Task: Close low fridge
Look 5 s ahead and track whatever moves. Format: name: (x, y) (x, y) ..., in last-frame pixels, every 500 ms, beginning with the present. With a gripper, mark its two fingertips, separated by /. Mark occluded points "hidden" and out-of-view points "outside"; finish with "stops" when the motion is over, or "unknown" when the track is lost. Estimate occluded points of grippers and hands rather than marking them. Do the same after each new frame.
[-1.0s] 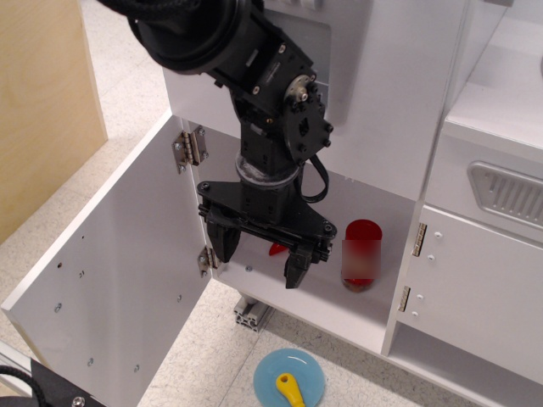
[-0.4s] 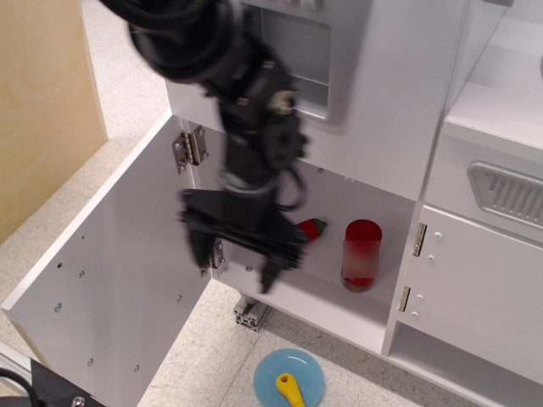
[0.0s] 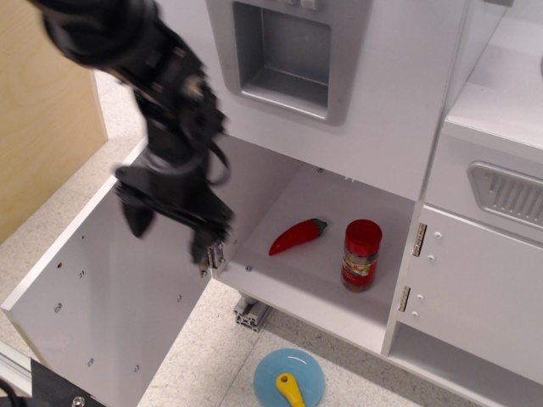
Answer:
white lower fridge door: (119, 271) (119, 271) (119, 271) (130, 276) (183, 297) (231, 292) (234, 290) (234, 290) (256, 280) (280, 257) (292, 242)
black robot gripper: (138, 237)/(198, 264) (73, 193)/(131, 216) (76, 191)/(128, 209) (94, 210)/(150, 226) (145, 239)/(202, 255) (174, 214)/(235, 227) (132, 232)/(191, 257) (139, 271)/(192, 296) (179, 271)/(232, 289) (224, 259)/(279, 273) (246, 247)/(300, 257)

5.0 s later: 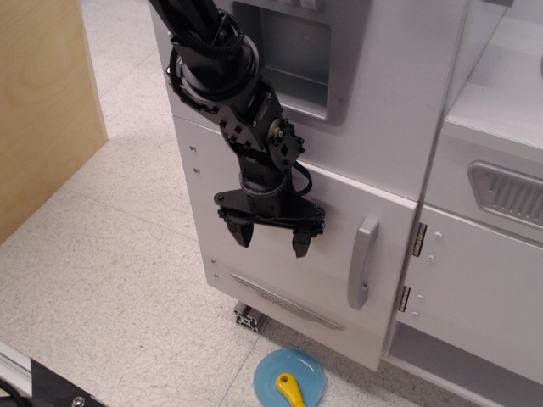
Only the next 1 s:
black robot gripper: (246, 247)/(300, 257) (245, 252)/(299, 263) (213, 259)/(271, 271)

